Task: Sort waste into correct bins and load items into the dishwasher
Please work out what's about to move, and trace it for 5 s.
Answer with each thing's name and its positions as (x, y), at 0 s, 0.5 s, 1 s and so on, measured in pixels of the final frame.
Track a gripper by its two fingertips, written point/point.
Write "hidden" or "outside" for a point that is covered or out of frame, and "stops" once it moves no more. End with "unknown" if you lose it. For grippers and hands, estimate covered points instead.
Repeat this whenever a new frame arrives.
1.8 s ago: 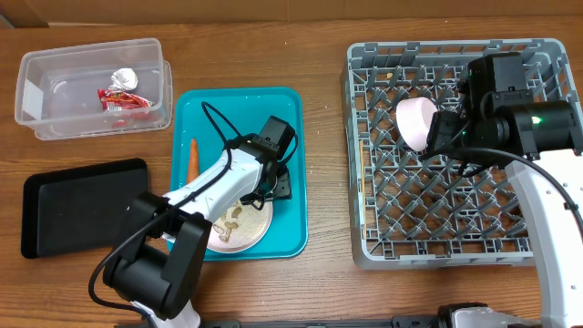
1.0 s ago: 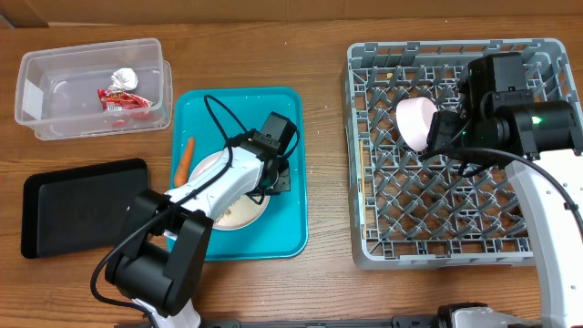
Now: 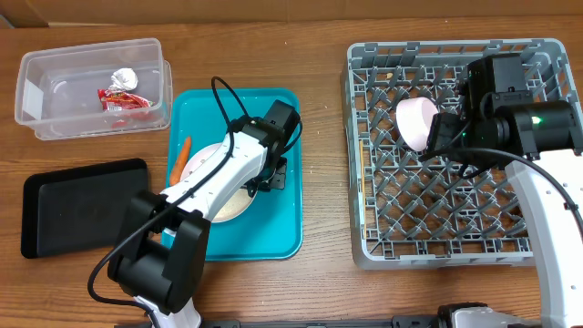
pink plate: (219, 182) (205, 176) (150, 182) (119, 189) (124, 171) (108, 169) (161, 170) (215, 171) (269, 172) stops
rice and peanut scraps: (221, 191) (206, 180) (155, 190) (108, 202) (114, 206) stops
robot's left gripper: (258, 184)/(258, 184) (245, 178)/(245, 178) (191, 172)/(191, 172) (148, 160)/(148, 160) (117, 150)/(117, 149) (97, 150)/(97, 150) (144, 140)/(144, 140) (258, 146)/(258, 146) (289, 166)/(299, 166) (138, 156)/(162, 142) (119, 164)/(147, 145)
robot's right gripper: (429, 142)/(460, 149) (429, 142)/(460, 150) (429, 142)/(460, 150) (429, 142)/(460, 150) (429, 142)/(460, 150) (429, 142)/(460, 150) (429, 142)/(460, 150) (429, 142)/(460, 149) (428, 142)/(461, 150) (329, 138)/(361, 133) (307, 174)/(321, 172)

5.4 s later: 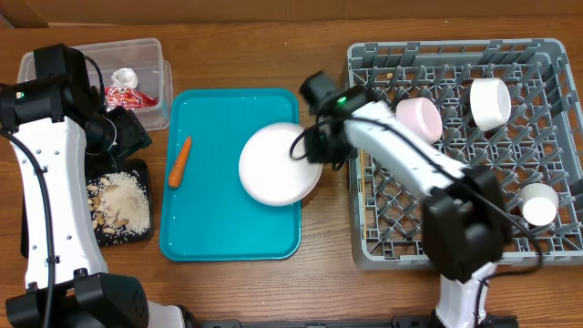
pink plate: (281, 164) (442, 65) (493, 42) (469, 69) (457, 86) (451, 96) (446, 106) stops
orange carrot: (179, 162) (179, 162) (179, 162) (179, 162) (179, 162) (179, 162) (179, 162) (181, 164) (183, 166) (168, 162) (113, 192)
robot's left gripper: (119, 164)/(147, 145) (119, 164)/(147, 144) (118, 163)/(147, 143) (118, 163)/(148, 142) (117, 163)/(148, 142) (117, 164)/(148, 142) (150, 157)/(185, 144) (170, 168)/(202, 162) (187, 174)/(193, 173) (173, 166)/(179, 164) (78, 205)/(82, 200)
robot's right gripper: (325, 154)/(325, 154) (493, 72)/(494, 72) (520, 92)/(520, 92) (505, 109)/(506, 109) (420, 109)/(458, 117) (337, 115)/(378, 115) (283, 163)/(321, 156) (289, 169)/(327, 162) (290, 168)/(328, 162) (343, 150)/(383, 152) (403, 137)/(444, 148)

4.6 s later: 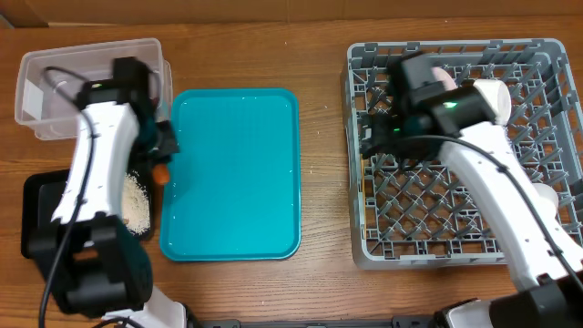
orange carrot: (160, 159) (102, 200) (83, 226) (86, 231) stops
robot's left gripper: (157, 165)/(164, 163) (76, 215)/(79, 209) (87, 234)/(99, 214) (147, 170)/(189, 152) (164, 193)/(212, 189) (152, 224)/(204, 220) (154, 237)/(206, 232) (154, 237)/(206, 232) (154, 237)/(206, 232) (154, 237)/(206, 232) (158, 211)/(207, 209)
robot's right gripper: (365, 142)/(406, 148) (403, 137)/(444, 149) (403, 139)/(445, 150) (381, 121)/(426, 127) (395, 149)/(441, 154) (418, 204)/(467, 206) (423, 211)/(472, 212) (431, 178)/(478, 175) (419, 184)/(465, 182) stops

